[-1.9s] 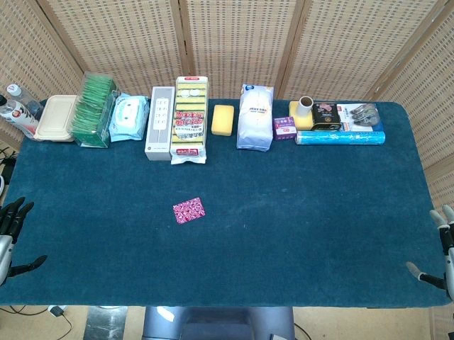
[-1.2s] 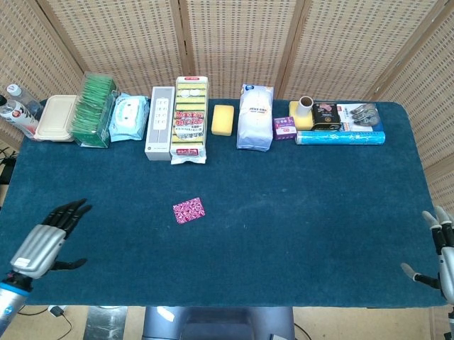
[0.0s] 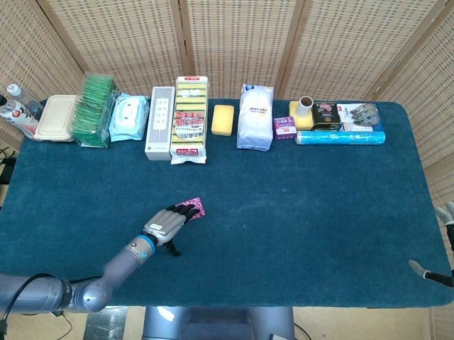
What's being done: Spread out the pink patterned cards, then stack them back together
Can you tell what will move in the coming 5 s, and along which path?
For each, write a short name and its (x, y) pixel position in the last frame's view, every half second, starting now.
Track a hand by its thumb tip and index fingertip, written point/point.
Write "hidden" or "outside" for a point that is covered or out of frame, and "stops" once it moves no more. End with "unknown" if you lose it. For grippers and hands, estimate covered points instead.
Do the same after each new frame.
pink patterned card: (189, 210) (189, 210) (182, 220) (175, 231) (173, 243) stops
pink patterned card: hidden hidden (189, 214) (189, 214) (189, 215) (189, 215) (189, 215) (187, 214) (177, 212) (159, 207) (137, 204)
left robot hand: (181, 254)/(199, 211) (181, 257)/(199, 214) (171, 271)/(193, 226) (162, 282)/(186, 238) (156, 294)/(184, 249) (166, 280)/(191, 235) (179, 264)/(199, 219) (180, 259)/(198, 216) (169, 257)/(186, 214) (153, 252)/(167, 209) (134, 247)/(145, 205)
right robot hand: (409, 261)/(436, 208) (410, 261)/(436, 208) (413, 262)/(440, 209) (415, 262)/(445, 209) (416, 261)/(447, 209) (416, 261)/(445, 209) (415, 261)/(445, 209) (417, 262)/(447, 209) stops

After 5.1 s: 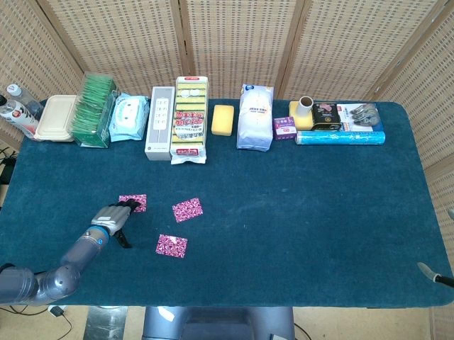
pink patterned card: (132, 203) (133, 202) (133, 202) (133, 202) (133, 202) (133, 202) (133, 202) (133, 202) (133, 203) (133, 204) (143, 208)
left robot hand: (131, 246)/(140, 204) (122, 239)/(132, 194) (120, 228)/(124, 182) (121, 221)/(122, 177) (128, 218)/(129, 179) (132, 216)/(131, 181) (135, 215)/(134, 183) (133, 215)/(133, 189) (132, 215)/(131, 191) (132, 215)/(132, 192) (141, 220)/(141, 195)

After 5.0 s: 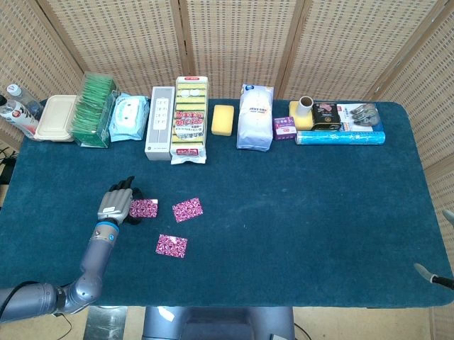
pink patterned card: (143, 208) (164, 232) (170, 242) (172, 246) stops
left robot hand: (141, 220)/(141, 195) (160, 242)/(163, 219) (164, 252)/(170, 228) (166, 256)/(172, 232) (167, 256)/(172, 233) (169, 258)/(174, 234) (168, 259)/(172, 232) (170, 249)/(172, 222) (177, 227)/(175, 199) (182, 223)/(179, 196) (186, 224)/(182, 198)

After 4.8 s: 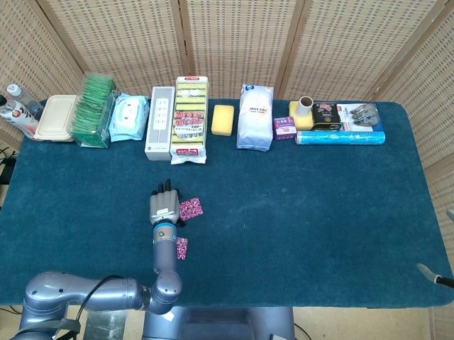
pink patterned card: (187, 210) (187, 210) (187, 210) (187, 210) (187, 209) (179, 209) (170, 215) (166, 239) (171, 246) stops
left robot hand: (185, 224)/(182, 198) (188, 225)/(184, 199) (187, 225)/(184, 199) (187, 223)/(184, 200) (186, 222)/(183, 200) (176, 221)/(177, 199) (165, 226)/(169, 204) (158, 249)/(164, 226) (161, 255)/(166, 233) stops

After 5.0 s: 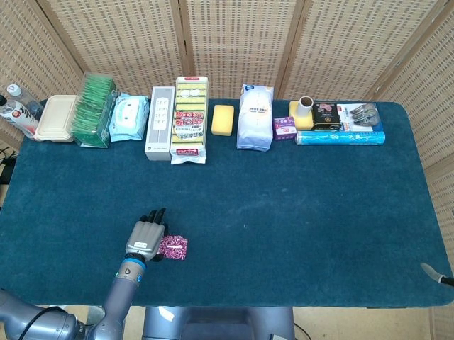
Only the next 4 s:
left robot hand: (164, 255)/(167, 233) (163, 256)/(168, 231) (162, 256)/(168, 229) (159, 256)/(165, 228) (159, 256)/(165, 229) (163, 259)/(169, 232) (165, 256)/(170, 228) (145, 243)/(149, 202) (87, 247)/(76, 197)
right robot hand: (421, 264)/(453, 210) (421, 264)/(453, 211) (421, 264)/(453, 211) (421, 264)/(453, 211) (422, 264)/(453, 211) (422, 264)/(453, 211) (423, 265)/(453, 211) (418, 264)/(448, 210) (415, 262)/(443, 209)

